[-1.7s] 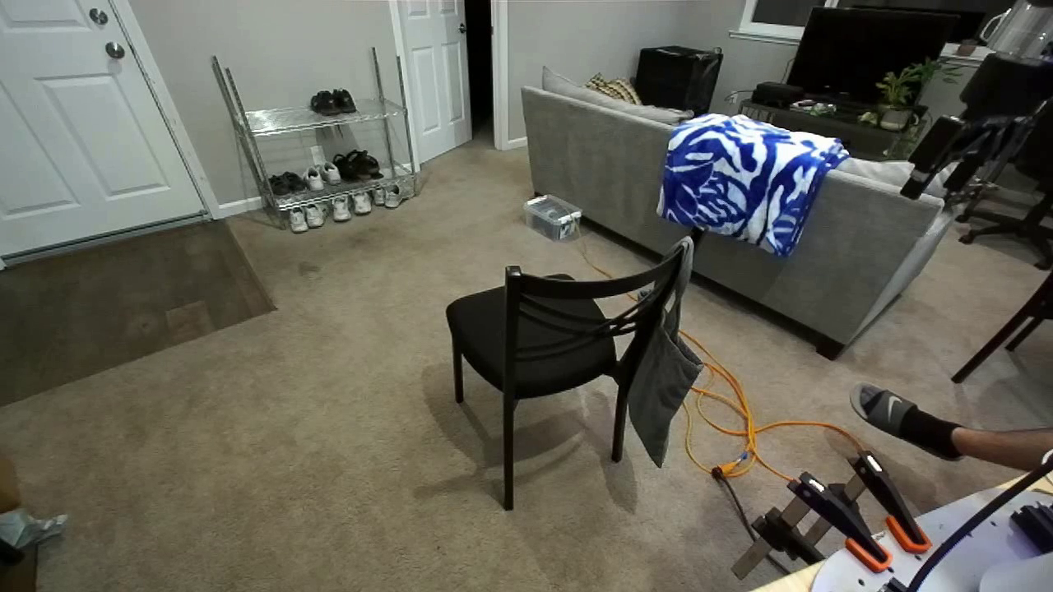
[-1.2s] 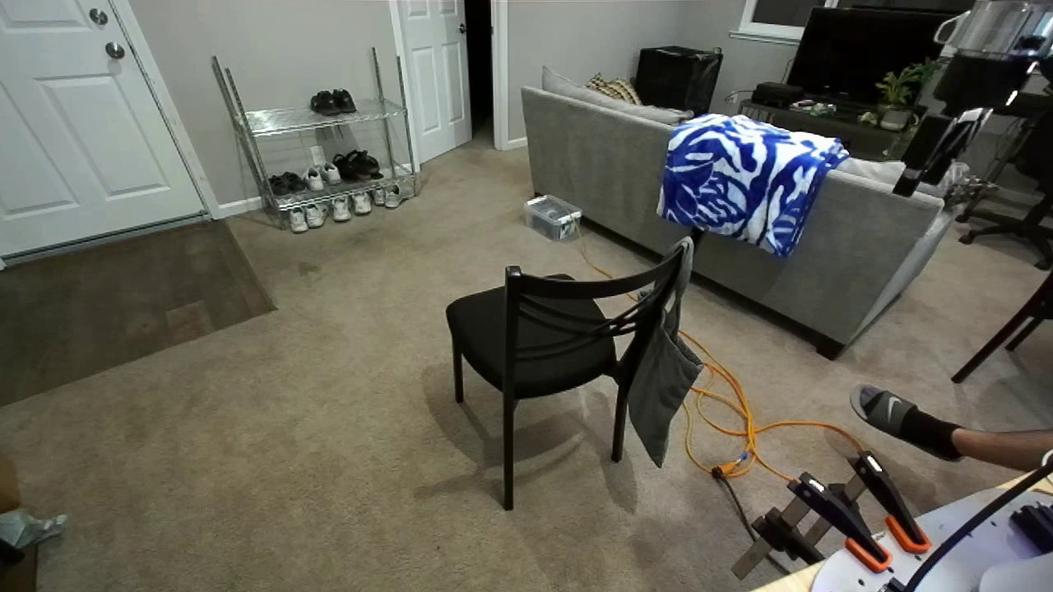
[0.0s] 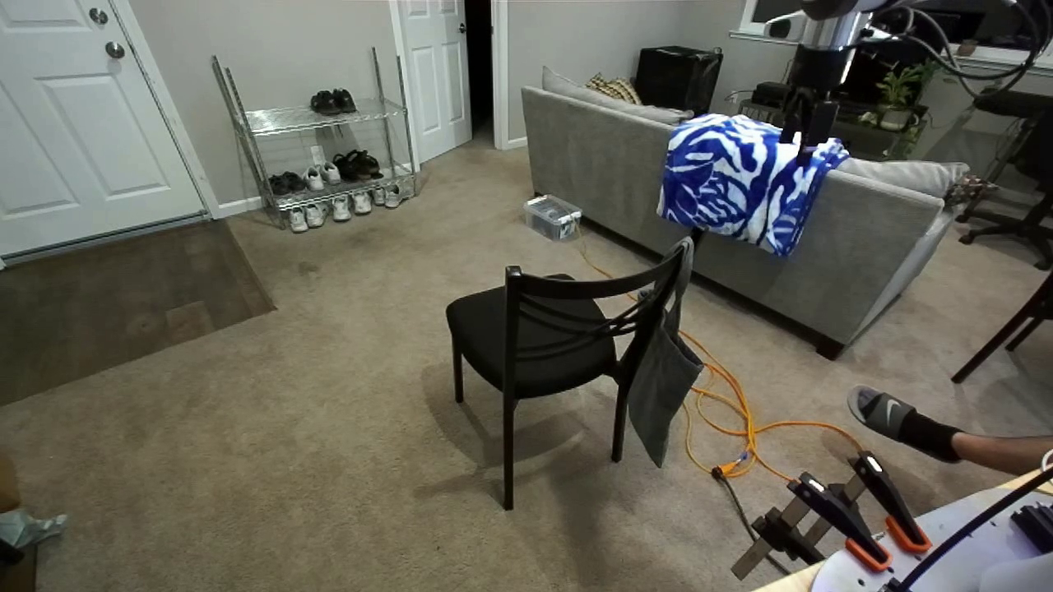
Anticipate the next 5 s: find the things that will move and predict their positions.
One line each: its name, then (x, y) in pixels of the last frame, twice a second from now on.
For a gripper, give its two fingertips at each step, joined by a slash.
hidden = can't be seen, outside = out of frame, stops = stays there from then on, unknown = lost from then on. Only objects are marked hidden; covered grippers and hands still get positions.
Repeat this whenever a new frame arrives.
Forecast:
gripper: (786, 144)/(800, 165) (784, 143)/(799, 164) (773, 146)/(789, 167) (710, 155)/(728, 176) (667, 187)/(696, 204) (671, 203)/(704, 216) (672, 202)/(704, 216) (670, 215)/(702, 228) (683, 237)/(716, 248) (687, 232)/(722, 242) (671, 235)/(705, 251)

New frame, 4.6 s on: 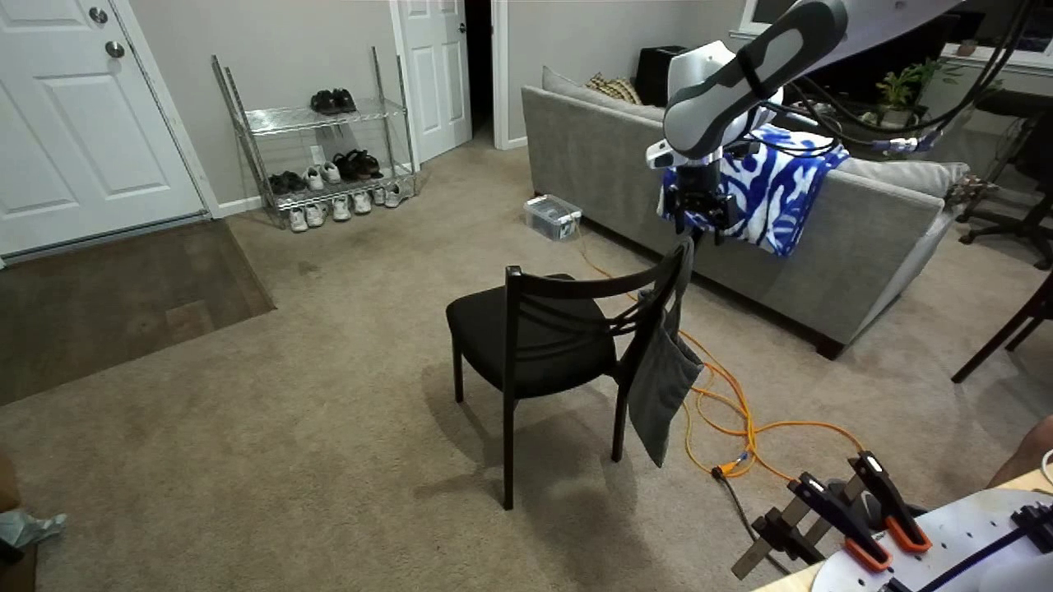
gripper: (683, 233)/(718, 243) (670, 236)/(703, 252) (665, 240)/(697, 259) (662, 240)/(688, 258) (674, 248)/(685, 255) (676, 231)/(689, 241) (679, 222)/(681, 223) (671, 225)/(687, 237) (674, 231)/(704, 252) (684, 230)/(714, 250) (684, 234)/(714, 253)

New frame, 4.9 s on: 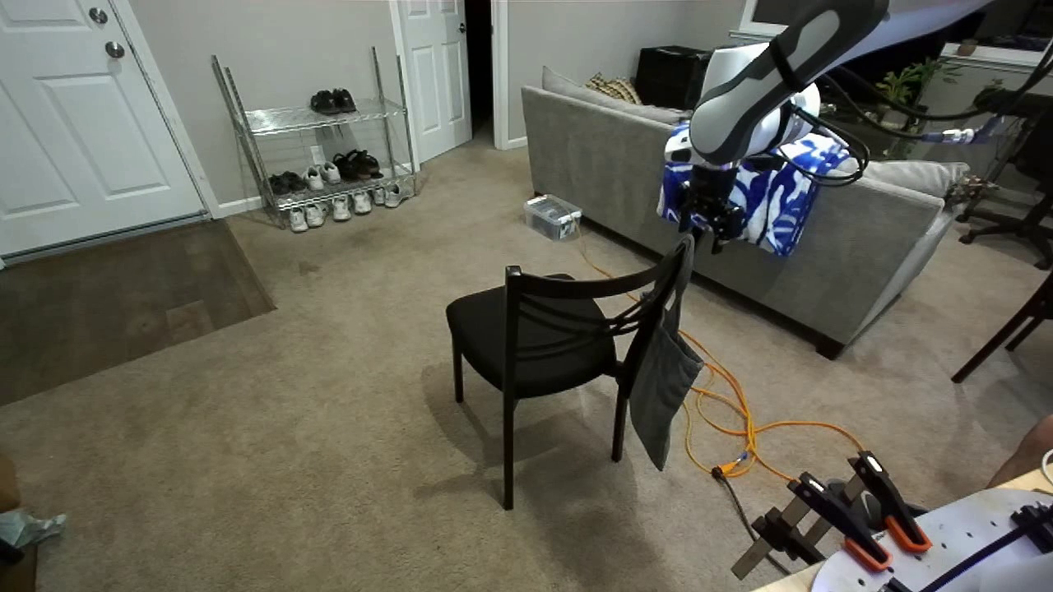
gripper: (685, 233)/(715, 252) (682, 241)/(709, 259) (683, 241)/(696, 250) (683, 241)/(690, 246) (684, 240)/(690, 244) (695, 202)/(702, 207) (695, 196)/(714, 210) (688, 220)/(719, 240) (689, 235)/(719, 255) stops

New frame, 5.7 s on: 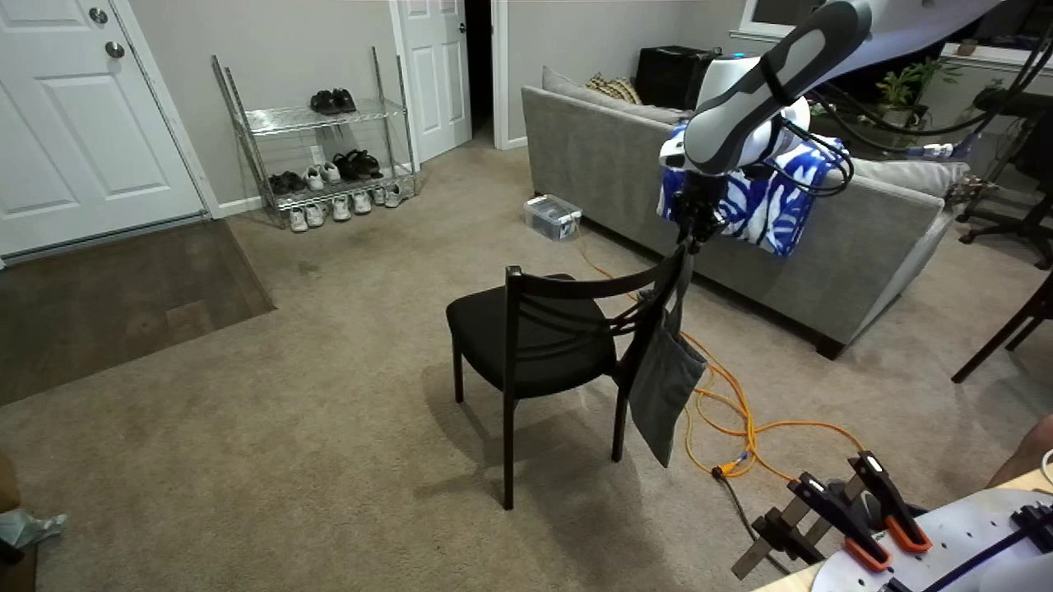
gripper: (682, 244)/(694, 253) (682, 244)/(688, 249) (689, 223)/(696, 228) (693, 196)/(704, 206) (685, 215)/(710, 235) (679, 233)/(709, 254) (680, 244)/(698, 257) (682, 241)/(689, 247) (683, 239)/(689, 244) (699, 193)/(699, 193) (699, 194)/(709, 202)

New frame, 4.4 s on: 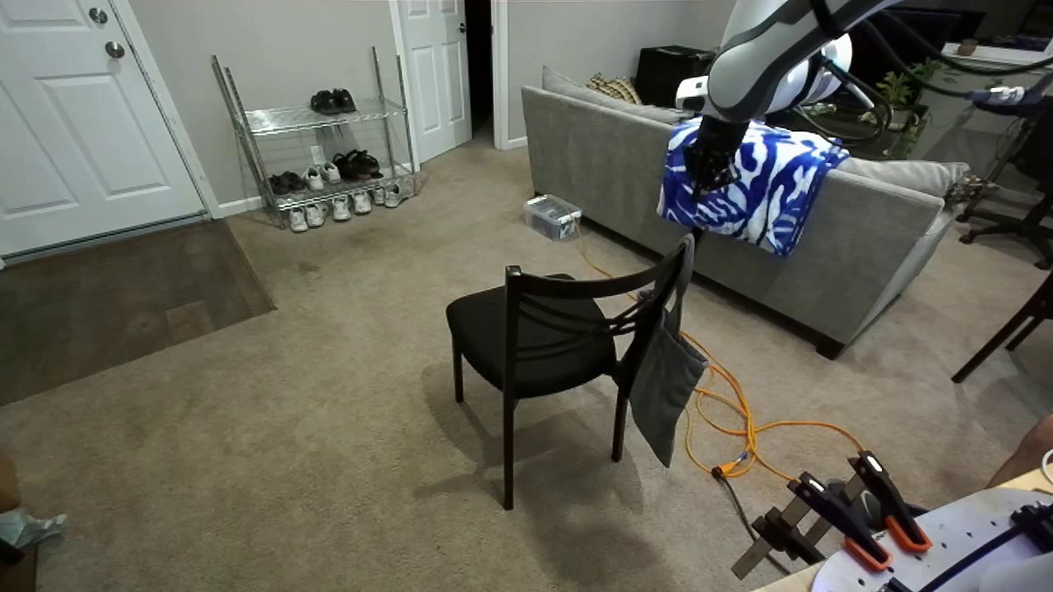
gripper: (696, 202)/(696, 202) (701, 189)/(708, 195) (691, 222)/(712, 239) (684, 229)/(713, 251) (681, 242)/(705, 260) (682, 242)/(692, 249) (682, 242)/(689, 246) (685, 235)/(691, 240) (695, 197)/(701, 202) (691, 208)/(708, 219) (680, 228)/(711, 248)

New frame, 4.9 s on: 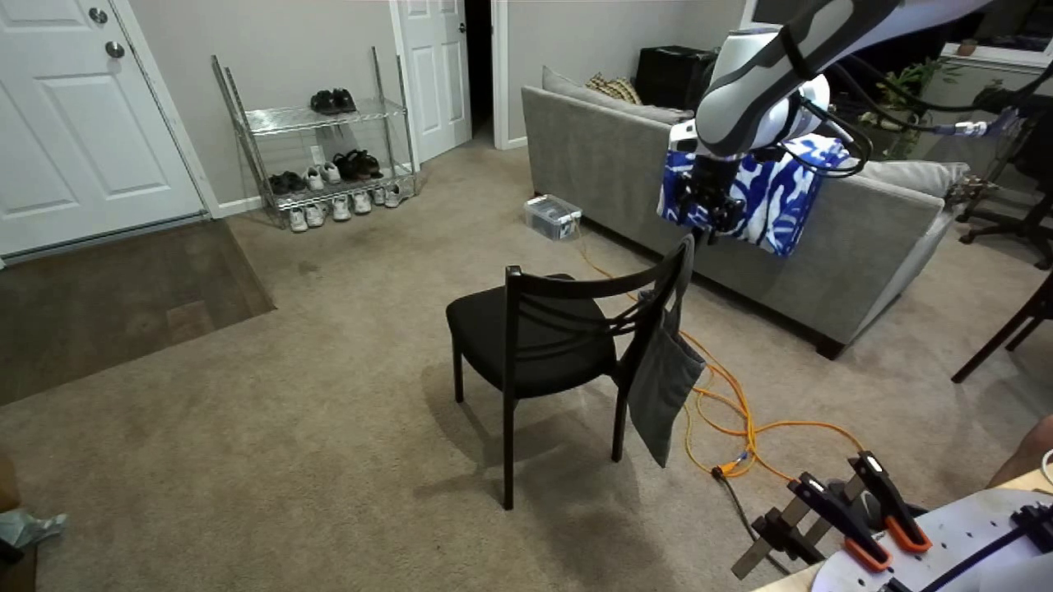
grey tote bag: (665, 372) (665, 372) (665, 372) (669, 368) (672, 364) (688, 361) (706, 358) (715, 396) (635, 410) (649, 408) (637, 415)
gripper: (682, 225)/(710, 242) (679, 235)/(708, 254) (683, 240)/(696, 249) (686, 237)/(689, 239) (690, 226)/(692, 227) (700, 210)/(702, 211) (750, 216)/(752, 217) (725, 265)/(727, 266) (686, 283)/(689, 283) (676, 286)/(678, 286) (643, 293)/(646, 293)

